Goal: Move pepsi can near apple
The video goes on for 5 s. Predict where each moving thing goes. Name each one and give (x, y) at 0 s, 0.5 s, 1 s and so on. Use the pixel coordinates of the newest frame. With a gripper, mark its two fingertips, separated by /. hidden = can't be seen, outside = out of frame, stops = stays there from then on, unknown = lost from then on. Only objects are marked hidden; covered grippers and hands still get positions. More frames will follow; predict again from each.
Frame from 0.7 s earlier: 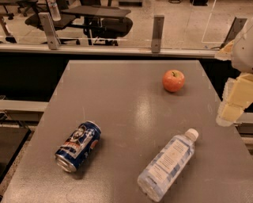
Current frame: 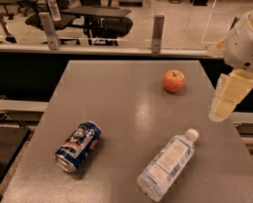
blue pepsi can: (78, 146) (78, 146) (78, 146) (78, 146) (78, 146) (78, 146) (78, 146) (78, 146) (84, 137) (96, 119) (112, 103)
robot gripper: (215, 119)/(208, 54) (185, 122)/(169, 56) (155, 124)/(131, 58) (128, 135)/(92, 75) (111, 144)/(65, 92) (109, 150)/(57, 109) (105, 153)/(59, 122) (97, 152)/(66, 132) (98, 141)/(77, 125) (108, 124)/(91, 109) (122, 109)/(109, 95)

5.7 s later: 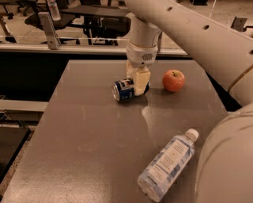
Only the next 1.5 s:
blue pepsi can: (130, 88) (136, 86) (139, 84) (142, 83)
robot gripper: (138, 94)/(130, 80) (143, 92)/(136, 78) (145, 90)/(140, 77) (149, 94)/(141, 67)

